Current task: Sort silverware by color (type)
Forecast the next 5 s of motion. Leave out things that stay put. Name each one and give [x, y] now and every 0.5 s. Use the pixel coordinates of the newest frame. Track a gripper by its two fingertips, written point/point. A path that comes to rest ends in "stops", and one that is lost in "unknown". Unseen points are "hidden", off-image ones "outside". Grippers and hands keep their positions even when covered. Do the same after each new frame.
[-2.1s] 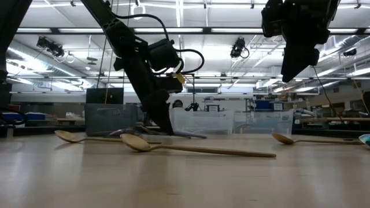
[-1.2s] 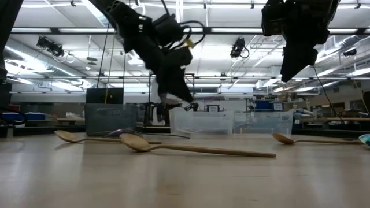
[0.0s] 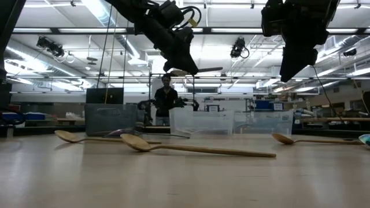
grey-handled knife: [194, 71] [197, 69] [201, 66] [201, 82] [199, 91] [199, 104] [195, 114] [200, 116] [201, 131] stops
robot's left gripper: [196, 73]/[197, 71] [195, 73]/[196, 72] [200, 68]/[200, 68] [201, 83]/[202, 83] [200, 94]/[201, 94] [197, 105]/[198, 105] [194, 114]/[195, 114] [199, 113]/[199, 114] [199, 114]/[198, 115] [194, 107]/[195, 107] [176, 97]/[177, 95]
robot's right gripper: [282, 76]/[283, 82] [282, 77]/[283, 82] [282, 77]/[283, 82] [281, 76]/[281, 81] [269, 77]/[270, 81] [252, 72]/[254, 77] [252, 71]/[254, 77] [251, 71]/[254, 77] [251, 70]/[254, 77] [252, 70]/[255, 76] [254, 71]/[256, 77]

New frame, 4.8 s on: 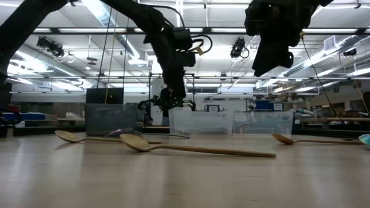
robot's left gripper: [183, 97]/[184, 96] [163, 98]/[164, 95] [166, 94]/[166, 91] [170, 90]/[170, 87] [206, 72]/[204, 68] [214, 65]/[213, 59] [192, 64]/[193, 57] [176, 29]/[172, 23] outside [192, 15]/[191, 5] [191, 26]/[193, 19]
robot's right gripper: [254, 70]/[256, 77] [255, 73]/[256, 78] [262, 74]/[263, 80] [279, 61]/[278, 71] [273, 21]/[271, 33] outside outside outside outside [311, 55]/[311, 62] [283, 89]/[280, 90]

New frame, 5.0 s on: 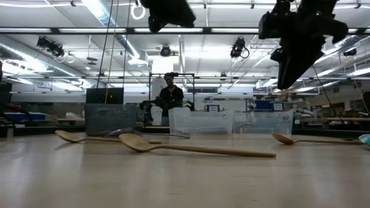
wooden spoon: [315, 140] [315, 140] [315, 140] [314, 140] [299, 133] [258, 95] [221, 34] [210, 4] [208, 2] [206, 4] [190, 16]
robot's left gripper: [191, 26]/[193, 19] [172, 53]/[173, 49] [167, 56]/[168, 53] [165, 58]/[166, 54] [151, 62]/[153, 57] [135, 66]/[136, 62] [186, 38]/[189, 31] [209, 21]/[216, 6] [216, 6]/outside [215, 9]/[215, 7] [196, 29]/[197, 28]
robot's right gripper: [283, 89]/[280, 90] [292, 118]/[279, 120] [314, 136]/[300, 136] [318, 146]/[309, 145] [291, 138]/[291, 138] [256, 103]/[256, 103] [212, 22]/[212, 22] outside outside outside [210, 1]/[211, 17]

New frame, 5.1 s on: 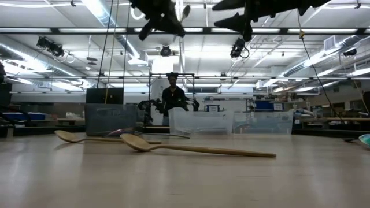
wooden spoon: [182, 21] [159, 42] [145, 56] [142, 76] [134, 88] [125, 98] [120, 103] hidden hidden hidden hidden
robot's left gripper: [184, 35]/[185, 34] [158, 55]/[159, 54] [141, 67]/[142, 67] [136, 89]/[137, 89] [127, 99]/[128, 99] [119, 109]/[120, 108] [114, 116]/[115, 116] [113, 119]/[114, 119] [107, 123]/[109, 123] [117, 109]/[122, 108] [149, 83]/[153, 80]
robot's right gripper: [212, 10]/[214, 25] [213, 19]/[215, 31] [214, 23]/[215, 33] [213, 27]/[215, 35] [214, 32]/[216, 39] [215, 35]/[217, 42] stops

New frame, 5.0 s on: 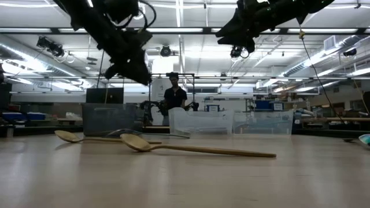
wooden spoon: [192, 148] [192, 148] [192, 148] [192, 148] [192, 148] [192, 148] [192, 148] [192, 148] [189, 138] [183, 120] [165, 49]
robot's left gripper: [147, 85]/[151, 82] [154, 66]/[159, 61] [150, 38]/[154, 27] [96, 2]/outside [21, 7]/outside outside outside outside outside outside [43, 33]/[45, 17]
robot's right gripper: [216, 36]/[217, 43] [218, 31]/[218, 39] [217, 24]/[218, 34] [221, 44]/[223, 58] [190, 37]/[194, 53] [168, 68]/[173, 78] [158, 108]/[163, 110] [156, 150]/[162, 147] [162, 157]/[163, 156] [156, 129]/[157, 129] [140, 47]/[141, 48]

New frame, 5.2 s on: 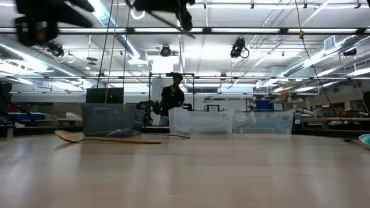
wooden spoon: [156, 16] hidden hidden hidden [161, 2] [147, 26] [131, 55] [125, 78] [123, 99] hidden hidden
robot's left gripper: [89, 24]/[90, 9] [155, 6]/outside outside outside outside [151, 36]/[152, 35] [135, 72]/[136, 72] [127, 93]/[128, 92] [112, 118]/[113, 118] [107, 132]/[108, 132] [107, 130]/[110, 130]
robot's right gripper: [138, 10]/[138, 11] outside outside outside outside outside [169, 1]/[171, 9] [172, 24]/[175, 29] [180, 46]/[185, 50] [179, 44]/[183, 49] [178, 42]/[182, 47]

